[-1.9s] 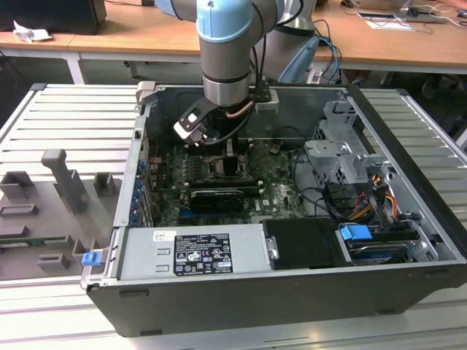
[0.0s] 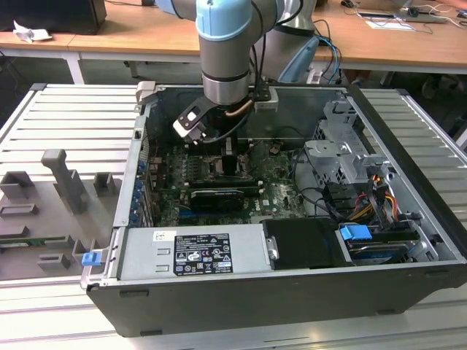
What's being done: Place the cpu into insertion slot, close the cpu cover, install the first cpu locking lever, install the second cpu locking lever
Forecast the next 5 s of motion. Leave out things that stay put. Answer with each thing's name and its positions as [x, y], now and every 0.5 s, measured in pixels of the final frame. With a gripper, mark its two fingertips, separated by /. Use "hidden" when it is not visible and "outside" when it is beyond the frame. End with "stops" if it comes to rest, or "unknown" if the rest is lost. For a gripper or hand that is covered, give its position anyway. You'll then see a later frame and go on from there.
gripper: [231, 179]/[229, 162] [230, 175]/[229, 159] [231, 172]/[230, 164] [231, 164]/[231, 164] [231, 161]/[231, 161] [231, 160]/[231, 160] [232, 159]/[232, 159] [234, 157]/[234, 157] [234, 156]/[234, 156] [236, 156]/[236, 155] [241, 153]/[241, 153]

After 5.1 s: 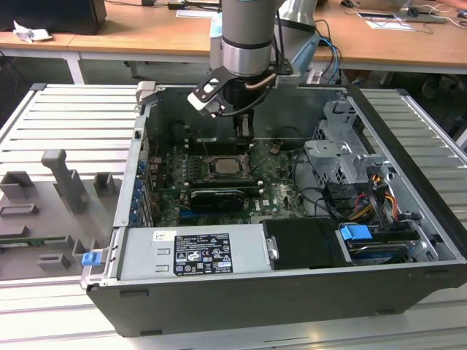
gripper: [242, 153]/[241, 153] [242, 149]/[242, 149] [247, 147]/[247, 147] [252, 145]/[252, 145] [260, 145]/[260, 145] [266, 144]/[266, 144] [270, 144]/[270, 143] [272, 144]/[272, 144] [274, 144]/[274, 144] [277, 144]/[277, 143] [280, 144]/[280, 143]

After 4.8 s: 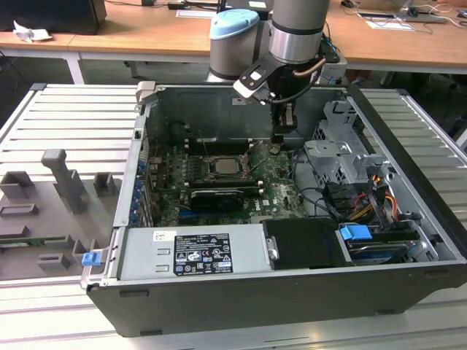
gripper: [279, 144]/[279, 143] [281, 144]/[281, 143] [285, 144]/[285, 143] [285, 146]/[285, 146] [283, 151]/[283, 151] [281, 152]/[281, 152] [281, 152]/[281, 152] [277, 152]/[277, 151] [268, 152]/[267, 152] [263, 152]/[263, 152] [259, 152]/[259, 152]

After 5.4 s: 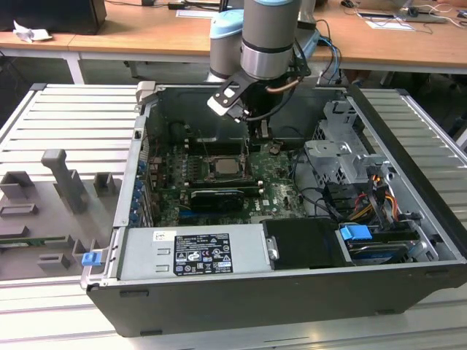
metal CPU socket cover: [245, 156] [233, 162] [227, 167] stops
gripper: [255, 153]/[255, 153] [250, 155]/[250, 154] [242, 157]/[242, 156] [237, 157]/[237, 157] [231, 157]/[231, 157] [229, 157]/[229, 157] stops

